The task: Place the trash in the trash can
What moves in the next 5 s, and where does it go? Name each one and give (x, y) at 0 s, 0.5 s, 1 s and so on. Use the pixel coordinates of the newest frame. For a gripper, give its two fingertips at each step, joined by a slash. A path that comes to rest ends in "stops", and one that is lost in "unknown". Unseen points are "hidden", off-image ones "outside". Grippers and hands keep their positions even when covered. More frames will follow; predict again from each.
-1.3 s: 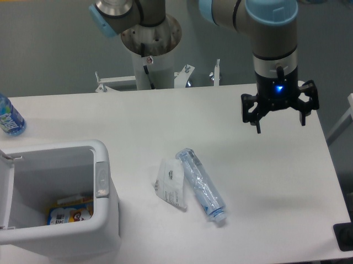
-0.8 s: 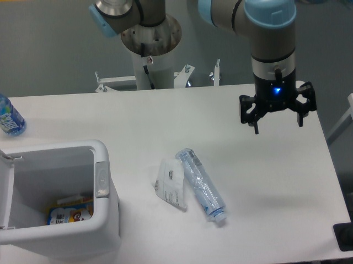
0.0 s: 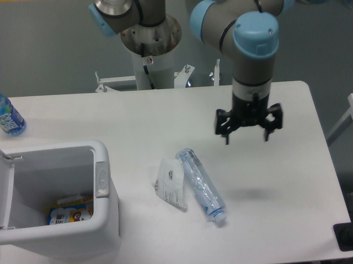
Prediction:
white plastic wrapper: (171, 184) (171, 184) (171, 184) (171, 184) (167, 186) (166, 189) (173, 195) (185, 205) (206, 213) (208, 210) (180, 199)
gripper: (265, 138)/(229, 141) (216, 164)/(184, 164) (202, 172)/(172, 171) (194, 173)/(166, 172) (177, 173)/(175, 173) (176, 173)/(176, 173) (179, 175)/(179, 175) (187, 188)/(187, 188) (203, 194)/(203, 194) (234, 185)/(234, 185) (176, 171)/(176, 171)

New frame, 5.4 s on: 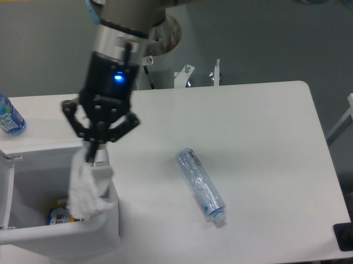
white plastic wrapper: (89, 185) (68, 187) (47, 189) (67, 210) stops
gripper: (80, 159)/(80, 159) (41, 160)/(41, 160) (46, 169)/(43, 168) (80, 169)/(34, 160) (138, 169)/(92, 168) (239, 168)/(203, 181) (261, 196)/(230, 212) (252, 217)/(223, 231) (239, 218)/(212, 232) (237, 218)/(213, 229) (234, 218)/(214, 228)

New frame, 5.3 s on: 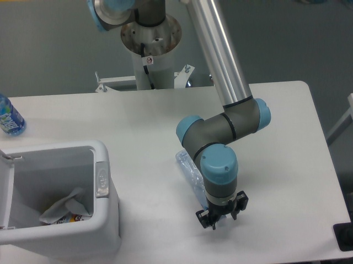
clear empty plastic bottle: (201, 185) (201, 185) (201, 185) (201, 185) (204, 185) (207, 185) (214, 185) (217, 186) (218, 186) (218, 187) (223, 191)
gripper: (234, 217)/(214, 226) (233, 217)/(217, 224) (233, 216)/(217, 224) (232, 217)/(218, 223) (231, 217)/(219, 223) (239, 219)/(227, 225) (244, 219)/(232, 224) (248, 217)/(237, 222) (246, 218)/(237, 222) (243, 218)/(236, 221) (252, 220)/(244, 223)

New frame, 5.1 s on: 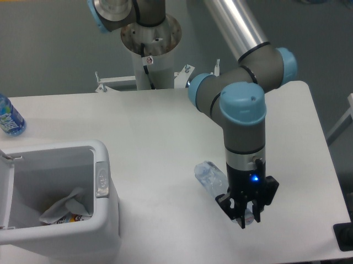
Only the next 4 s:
clear empty plastic bottle: (224, 191) (230, 196) (202, 188) (149, 176) (96, 163) (74, 174) (76, 203) (81, 214) (82, 215)
gripper: (254, 221)/(247, 225) (272, 225)/(263, 229) (254, 207)/(244, 211) (166, 169)/(151, 172) (106, 155)/(90, 156) (34, 183)/(18, 182) (56, 197)/(5, 194) (96, 186)/(39, 189) (246, 159)/(202, 176)

